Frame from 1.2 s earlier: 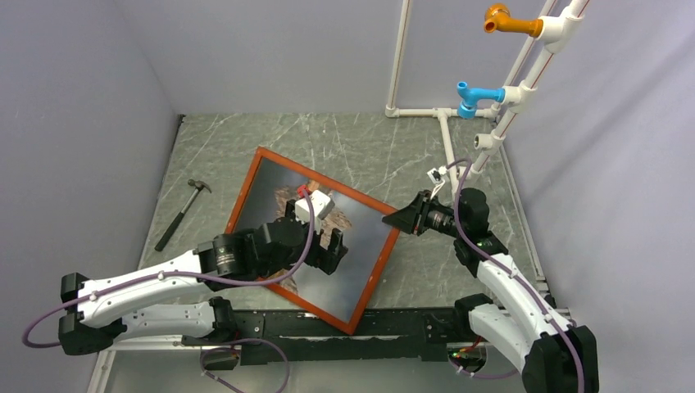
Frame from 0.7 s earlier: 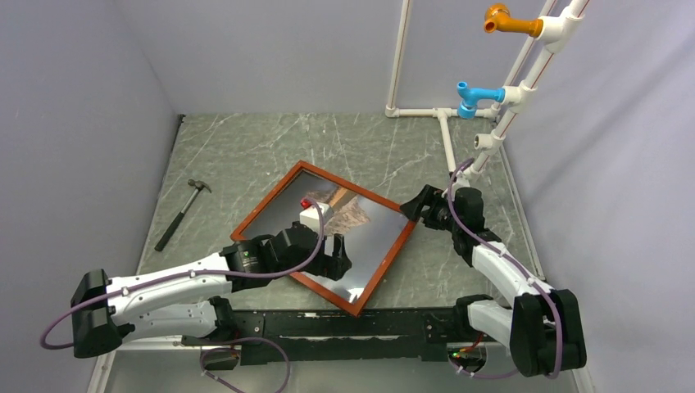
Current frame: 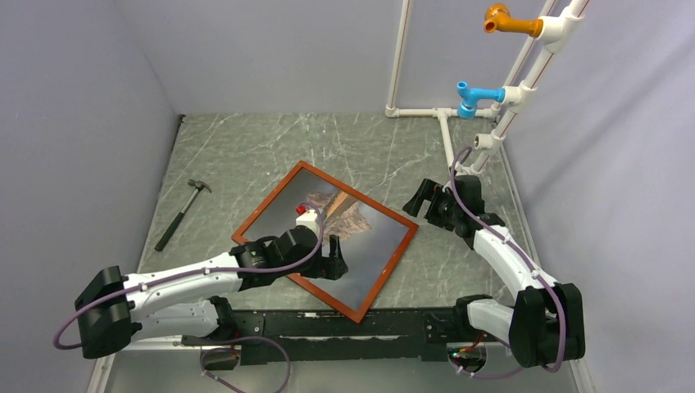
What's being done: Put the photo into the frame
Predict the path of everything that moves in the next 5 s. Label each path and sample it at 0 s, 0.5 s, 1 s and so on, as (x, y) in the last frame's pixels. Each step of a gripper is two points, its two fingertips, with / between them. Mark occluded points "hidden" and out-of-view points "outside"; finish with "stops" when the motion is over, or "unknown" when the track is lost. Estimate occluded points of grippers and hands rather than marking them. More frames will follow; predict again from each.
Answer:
wooden picture frame with mountain photo: (327, 235) (323, 233) (317, 232) (319, 228) (329, 223) (329, 223) (329, 220) (321, 208) stops
robot's left gripper: (319, 264)/(346, 267) (308, 270)/(335, 268) (300, 265)/(326, 263) (290, 266)/(317, 264) (266, 259)/(294, 251) (238, 253)/(266, 239) (250, 258)/(267, 249) (269, 267)/(278, 262) (298, 289)/(321, 282) (287, 291)/(316, 284) (291, 238)/(318, 227)
robot's right gripper: (405, 207)/(429, 217) (385, 246)/(411, 253) (380, 254)/(399, 257) (388, 230)/(396, 230) (389, 208)/(411, 204) (394, 223)/(422, 227) (378, 244)/(404, 248) (367, 194)/(394, 194) (365, 183)/(392, 181) (372, 187)/(401, 187) (365, 239)/(393, 242)

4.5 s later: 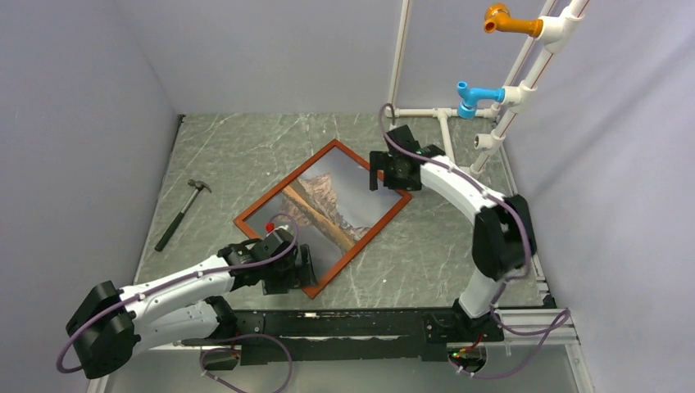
wooden picture frame with mountain photo: (323, 212) (323, 212) (323, 212) (315, 222) (328, 221) (339, 220) (342, 217) stops
robot's left gripper: (287, 290)/(316, 283) (291, 233)/(317, 222) (290, 225)/(316, 213) (281, 228)/(308, 217) (265, 248)/(292, 235) (278, 254)/(300, 242) (285, 242)/(307, 231) (265, 222)/(291, 215) (250, 214)/(278, 217) (229, 217)/(261, 217) (215, 212)/(248, 211)
robot's right gripper: (372, 189)/(402, 190) (363, 241)/(391, 244) (348, 243)/(371, 245) (361, 238)/(367, 238) (385, 218)/(399, 218) (380, 237)/(402, 240) (379, 237)/(400, 242) (384, 216)/(413, 220) (397, 213)/(426, 213) (415, 216)/(446, 213) (441, 215)/(472, 221)

